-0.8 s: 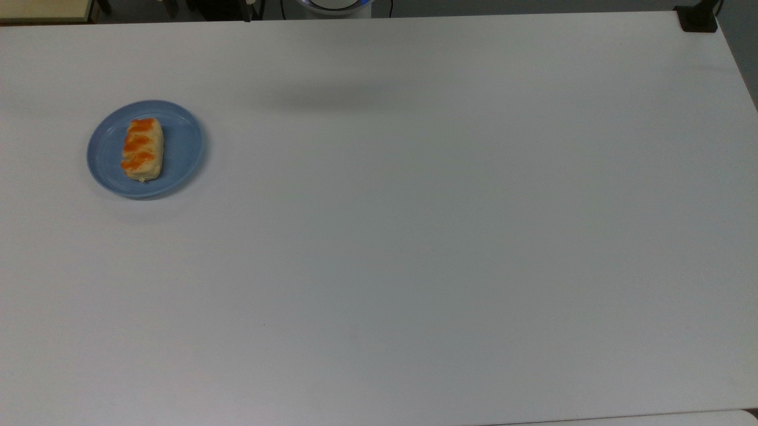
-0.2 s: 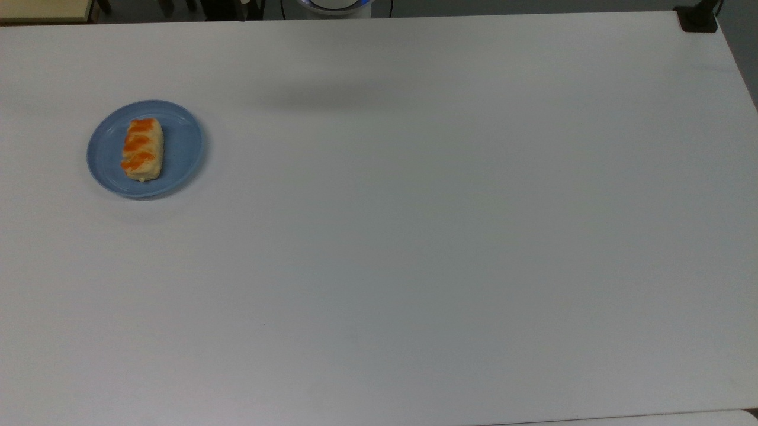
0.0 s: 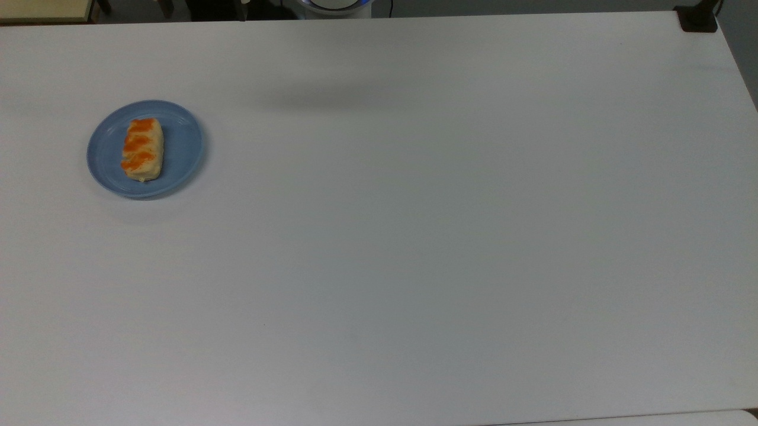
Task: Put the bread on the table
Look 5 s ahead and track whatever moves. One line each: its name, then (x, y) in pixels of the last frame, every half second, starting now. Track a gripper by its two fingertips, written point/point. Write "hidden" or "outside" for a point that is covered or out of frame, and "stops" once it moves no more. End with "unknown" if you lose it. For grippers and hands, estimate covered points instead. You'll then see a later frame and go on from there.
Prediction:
toy bread loaf: (142, 149) (142, 149) (142, 149) (142, 149) (142, 149) (142, 149) (142, 150) (148, 166) (168, 186) (227, 230) (235, 240)
black two-finger gripper: (168, 17)/(243, 21) (168, 17)/(243, 21) (166, 15)/(241, 19) (121, 43)/(189, 49) (98, 111)/(156, 122) (103, 139)/(158, 150) (121, 154)/(165, 163) (129, 168)/(168, 177) (150, 189)/(185, 198) (210, 229)/(243, 238) (204, 230)/(254, 242)

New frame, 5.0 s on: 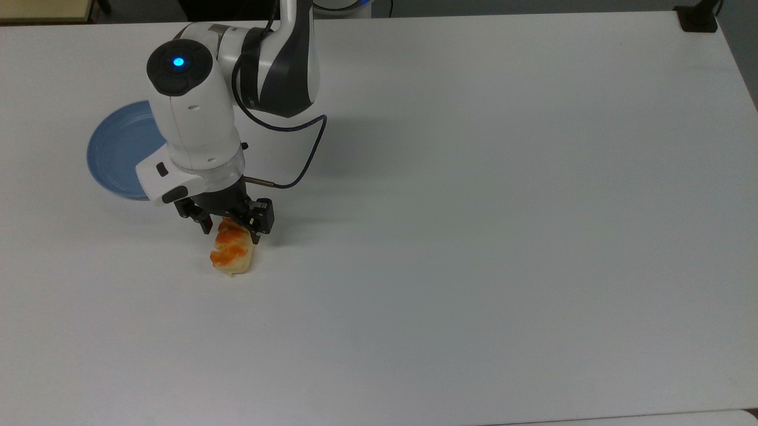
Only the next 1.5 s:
black two-finger gripper: (206, 233)/(256, 244) (179, 196)/(236, 214) (146, 18)/(212, 41) outside

